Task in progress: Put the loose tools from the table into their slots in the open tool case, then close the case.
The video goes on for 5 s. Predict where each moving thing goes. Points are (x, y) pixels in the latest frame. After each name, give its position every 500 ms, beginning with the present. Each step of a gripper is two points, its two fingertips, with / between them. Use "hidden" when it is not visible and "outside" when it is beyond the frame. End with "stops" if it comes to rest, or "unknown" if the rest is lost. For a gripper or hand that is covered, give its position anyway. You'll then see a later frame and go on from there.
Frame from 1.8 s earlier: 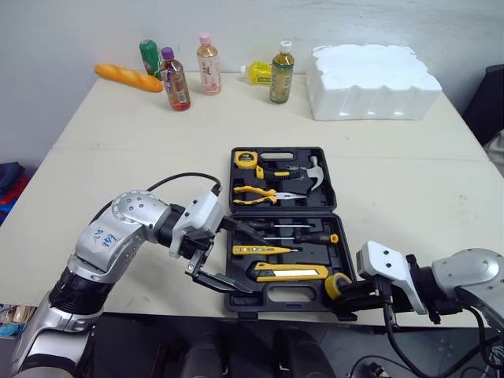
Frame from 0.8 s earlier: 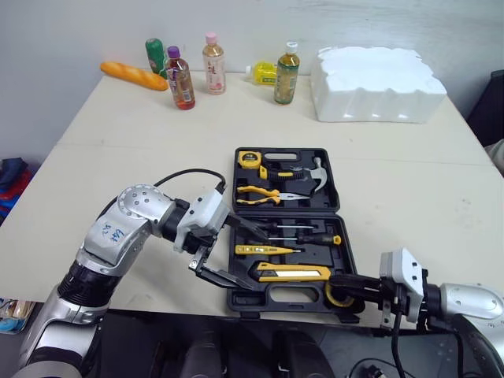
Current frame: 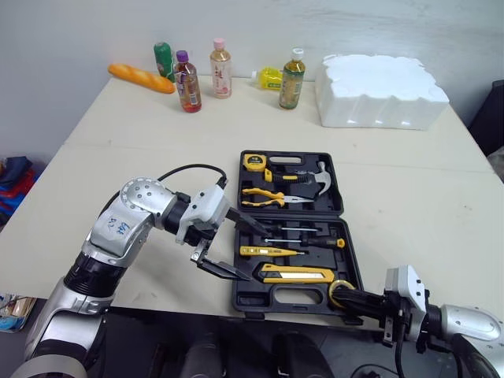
yellow tape roll: (342, 295) (344, 295) (344, 295) (340, 297) (337, 296) (335, 295) (334, 296) (336, 285) (334, 259) hidden hidden
black plastic tool case: (295, 235) (295, 235) (295, 235) (295, 235) (292, 235) (289, 234) (288, 234) (292, 219) (299, 198) (289, 223) (290, 233)
left gripper: (269, 234)/(252, 280) (221, 226)/(220, 237) (231, 215)/(230, 217) (236, 204)/(237, 210) (218, 185)/(226, 195) (247, 188)/(244, 193) (251, 188)/(247, 194) (251, 178)/(248, 185) (238, 161)/(241, 176) (172, 210)/(182, 235) (186, 199)/(189, 208)
right gripper: (333, 291)/(332, 295) (365, 230)/(364, 234) (348, 219)/(348, 222) (354, 212)/(349, 219) (376, 192)/(356, 207) (332, 189)/(330, 194) (326, 194)/(329, 200) (326, 182)/(330, 188) (350, 169)/(344, 179) (396, 239)/(386, 270) (378, 293)/(376, 305)

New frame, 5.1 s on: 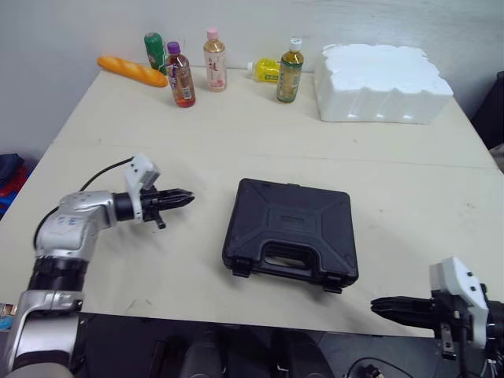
black plastic tool case: (291, 234) (291, 226) (291, 235) (290, 243) (289, 252) (289, 260) (288, 269) (280, 268) (276, 268) (278, 268) (281, 269)
left gripper: (193, 193)/(194, 198) (249, 171)/(249, 174) (243, 186)/(243, 190) (238, 201)/(237, 206) (255, 211)/(254, 216) (287, 219)/(286, 223) (320, 226)/(317, 230) (327, 226)/(324, 230) (328, 232)/(325, 236) (290, 245)/(288, 250) (275, 282)/(272, 286)
right gripper: (371, 302)/(371, 308) (346, 273)/(346, 279) (345, 272)/(346, 277) (345, 271)/(346, 276) (347, 267)/(349, 273) (352, 263)/(352, 268) (356, 258)/(356, 263) (348, 253)/(348, 257) (345, 250)/(345, 254) (351, 296)/(351, 300) (331, 323)/(331, 328)

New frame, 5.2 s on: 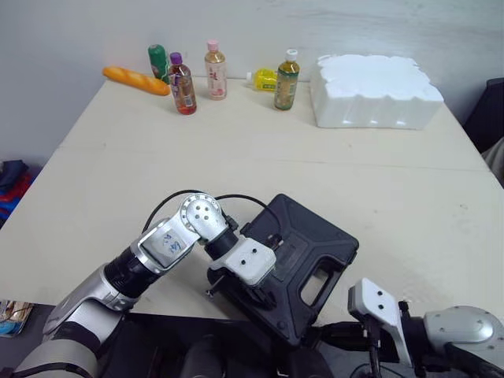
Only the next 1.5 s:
black plastic tool case: (282, 269) (282, 269) (278, 266) (273, 263)
left gripper: (275, 303)/(272, 307) (275, 302)/(272, 306) (260, 261)/(255, 277) (245, 219)/(238, 248)
right gripper: (316, 329)/(317, 335) (321, 343)/(321, 349) (356, 296)/(352, 317) (391, 249)/(382, 285)

